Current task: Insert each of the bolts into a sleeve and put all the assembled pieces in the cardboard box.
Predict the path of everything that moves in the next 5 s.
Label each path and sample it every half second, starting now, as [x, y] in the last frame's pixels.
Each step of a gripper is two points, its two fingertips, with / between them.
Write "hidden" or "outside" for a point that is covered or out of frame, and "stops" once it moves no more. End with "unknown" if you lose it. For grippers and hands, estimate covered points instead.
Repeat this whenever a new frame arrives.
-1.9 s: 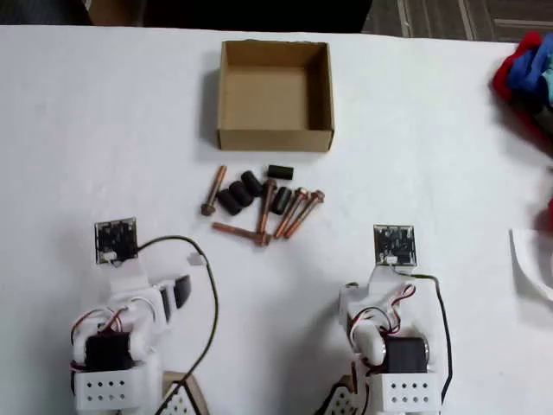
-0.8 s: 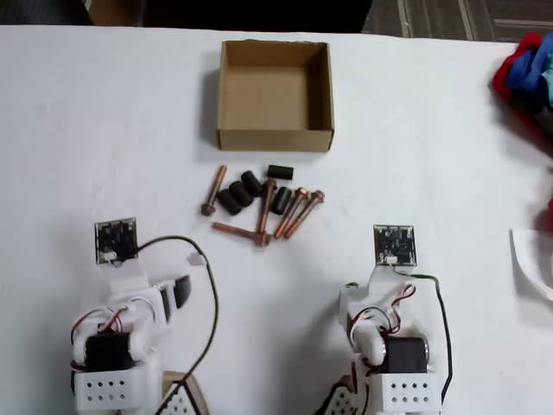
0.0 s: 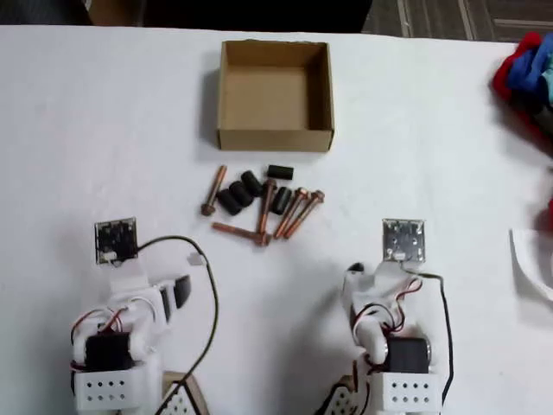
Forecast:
copper bolt: [291, 213] [291, 213] [291, 213] [291, 213] [292, 213] [295, 213] [297, 213] hidden hidden [304, 214] [305, 214]
copper bolt: [304, 214] [304, 214] [304, 214] [304, 214] hidden hidden hidden [311, 214] [313, 216] [315, 218] [316, 219]
right gripper: [359, 265]/[389, 265] [340, 240]/[372, 232] [313, 212]/[342, 200] [280, 191]/[307, 178] [257, 190]/[283, 178] [262, 196]/[288, 187] [268, 202]/[294, 196] [264, 194]/[291, 187] [265, 193]/[291, 187] [271, 200]/[294, 195] [272, 198]/[290, 195]

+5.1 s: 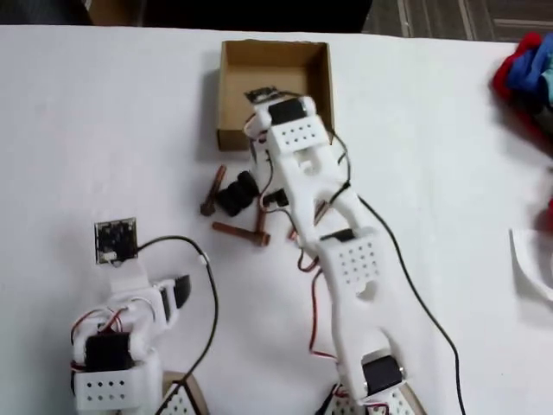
black sleeve: [280, 198] hidden hidden hidden hidden hidden [379, 194] [380, 201] [379, 205] stops
left gripper: [138, 285]/[149, 284] [138, 285]/[149, 284] [147, 285]/[158, 284] [154, 275]/[172, 278] [75, 225]/[119, 221] [119, 217]/[172, 220] [192, 203]/[223, 233] [232, 203]/[244, 243] [244, 213]/[249, 246] [249, 222]/[251, 243] [244, 223]/[249, 236]
right gripper: [272, 198]/[289, 195] [291, 192]/[308, 186] [377, 220]/[396, 215] [380, 218]/[399, 214] [378, 222]/[397, 218] [377, 217]/[396, 214] [376, 202]/[395, 201] [376, 203]/[395, 202] [375, 207]/[394, 206] stops

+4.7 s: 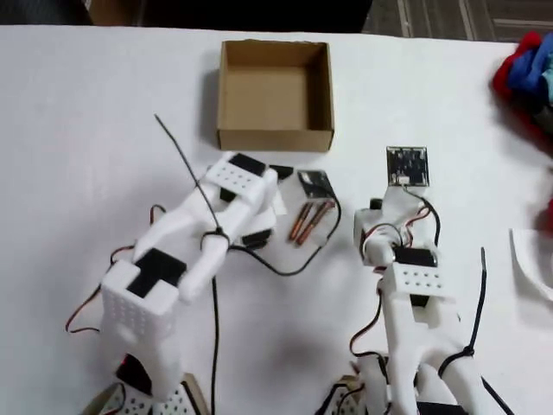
black sleeve: [378, 205] [378, 205] [378, 205] [374, 196] [369, 184] [365, 173] [352, 172] [347, 171] [346, 165] [344, 166] [339, 157]
copper bolt: hidden hidden [231, 231] hidden hidden hidden [334, 106] [343, 97] [335, 84] [324, 94] [328, 107]
black sleeve: [280, 172] [280, 172] [280, 172] [281, 169] [283, 166] [284, 162] hidden hidden [284, 162] hidden hidden
left gripper: [251, 227]/[252, 242] [240, 220]/[247, 233] [237, 215]/[247, 225] [238, 182]/[249, 191] [237, 142]/[249, 149] [237, 101]/[250, 106] [328, 102]/[340, 108] [337, 93]/[349, 99] [328, 79]/[341, 85] [317, 86]/[332, 89] [320, 99]/[336, 102]
right gripper: [373, 207]/[392, 206] [373, 207]/[392, 206] [373, 207]/[392, 206] [368, 196]/[388, 195] [361, 183]/[382, 182] [355, 170]/[376, 169] [342, 170]/[363, 168] [337, 170]/[357, 167] [335, 164]/[356, 163] [334, 165]/[354, 164] [329, 155]/[349, 152]

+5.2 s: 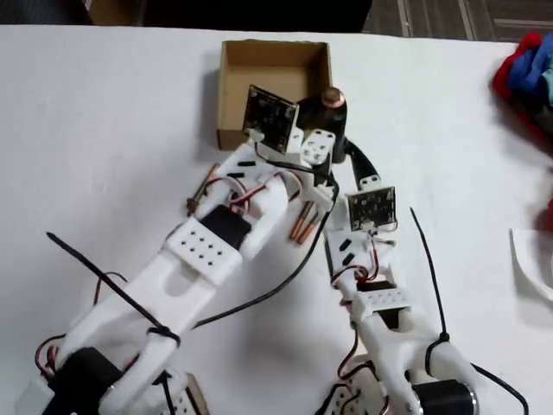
black sleeve: [339, 150] [339, 151] [334, 152] [341, 150] hidden hidden [338, 152] [336, 153] [337, 148] [334, 125] hidden
copper bolt: [331, 110] [339, 114] [327, 143] [342, 133] [341, 141] [340, 134] [338, 146] [335, 153] [336, 148] [334, 122] hidden
left gripper: [323, 101]/[340, 105] [332, 105]/[347, 110] [320, 136]/[335, 141] [334, 128]/[350, 134] [330, 126]/[373, 145] [328, 122]/[380, 144] [322, 133]/[369, 155] [304, 128]/[351, 146] [291, 127]/[342, 140] [162, 115]/[209, 118] [115, 145]/[157, 142]
right gripper: [328, 147]/[349, 144] [329, 148]/[350, 145] [323, 151]/[344, 149] [331, 147]/[352, 145] [330, 148]/[351, 145] [329, 148]/[350, 145] [329, 149]/[350, 146] [328, 150]/[349, 147] [328, 145]/[348, 143] [325, 124]/[345, 120] [321, 100]/[340, 96]

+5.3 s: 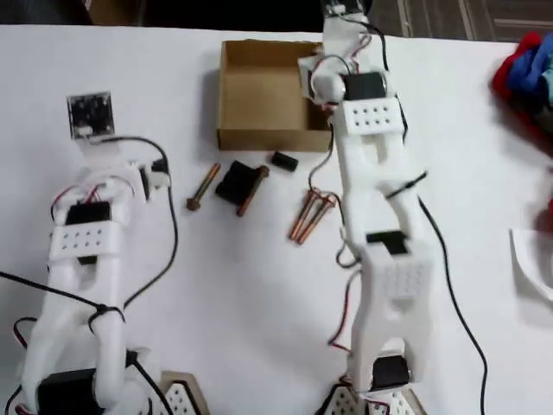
black sleeve: hidden hidden hidden hidden hidden hidden [312, 108] [309, 108] [305, 108] [302, 108] [301, 108]
copper bolt: hidden hidden [311, 99] [310, 102] [309, 106] [310, 107] [312, 107] [309, 107] [305, 107] [302, 106] [301, 106]
cardboard box: [276, 96] [276, 96] [276, 96] [276, 96] [276, 96] [276, 96] [277, 97] [273, 96] [267, 96] [262, 95] [260, 95]
left gripper: [119, 177]/[158, 172] [127, 193]/[164, 186] [134, 198]/[170, 191] [136, 199]/[171, 192] [136, 199]/[171, 192] [136, 199]/[171, 192] [136, 199]/[171, 192] [136, 199]/[171, 192] [136, 199]/[171, 192] [136, 199]/[171, 192] [107, 199]/[142, 189]
right gripper: [318, 86]/[337, 82] [304, 91]/[323, 88] [305, 100]/[324, 96] [305, 106]/[324, 102] [305, 110]/[326, 106] [317, 104]/[339, 101] [329, 98]/[352, 97] [335, 98]/[359, 98] [338, 100]/[364, 100] [342, 102]/[369, 103] [299, 130]/[324, 126]

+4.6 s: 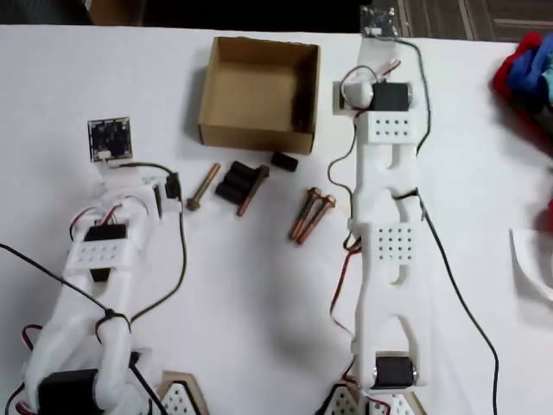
left gripper: [136, 199]/[171, 192] [97, 199]/[131, 188] [59, 199]/[92, 183] [48, 187]/[81, 173] stops
right gripper: [343, 102]/[370, 104] [283, 140]/[307, 134] [223, 179]/[245, 164] [220, 195]/[240, 180] [221, 201]/[239, 183] [220, 200]/[236, 180] [219, 198]/[234, 178] [220, 192]/[234, 172] [221, 189]/[234, 169] [222, 197]/[234, 177] [217, 198]/[228, 181]

